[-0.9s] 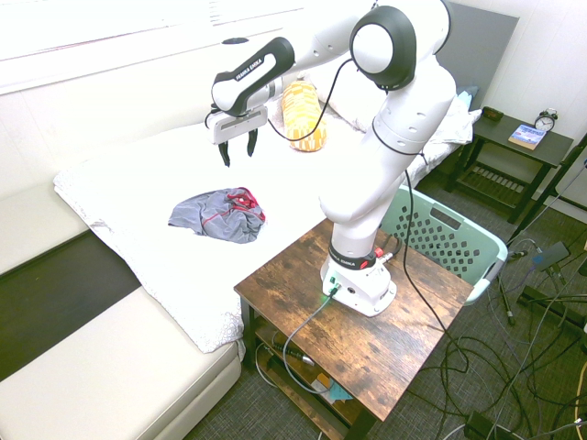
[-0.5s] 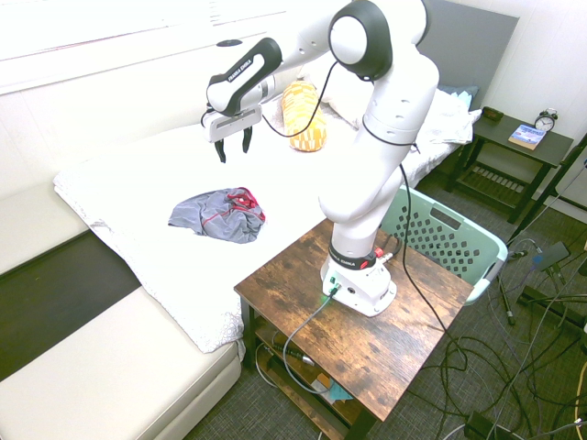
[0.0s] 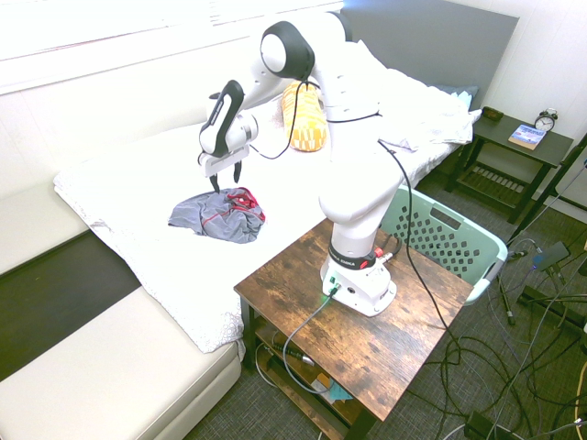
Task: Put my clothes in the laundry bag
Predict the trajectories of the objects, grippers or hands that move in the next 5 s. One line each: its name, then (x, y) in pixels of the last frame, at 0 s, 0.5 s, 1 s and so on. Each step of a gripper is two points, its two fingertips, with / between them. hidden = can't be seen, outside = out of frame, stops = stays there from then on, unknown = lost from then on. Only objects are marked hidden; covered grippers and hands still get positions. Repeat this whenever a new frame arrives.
gray garment with red trim: (223, 214) (223, 214) (223, 214) (223, 214) (223, 211) (223, 203) (223, 195) (274, 172) (332, 148) (390, 129) (428, 201)
white gripper with black fingers: (218, 192)/(236, 182) (216, 222)/(232, 212) (211, 224)/(227, 215) (215, 224)/(226, 217) (219, 213)/(228, 207) (227, 183)/(232, 179) (234, 153)/(237, 151) (286, 125)/(289, 123) (345, 96)/(348, 94) (403, 73)/(406, 71) (456, 122)/(458, 119)

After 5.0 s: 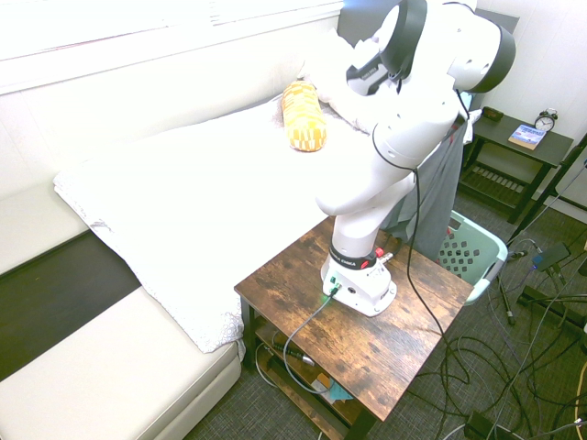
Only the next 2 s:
gray garment with red trim: (428, 201) (446, 217) (437, 256) (431, 269) (431, 269)
white gripper with black fingers: (456, 122)/(458, 119) (477, 150)/(479, 147) (473, 167)/(475, 162) (407, 157)/(413, 144) (296, 134)/(309, 121)

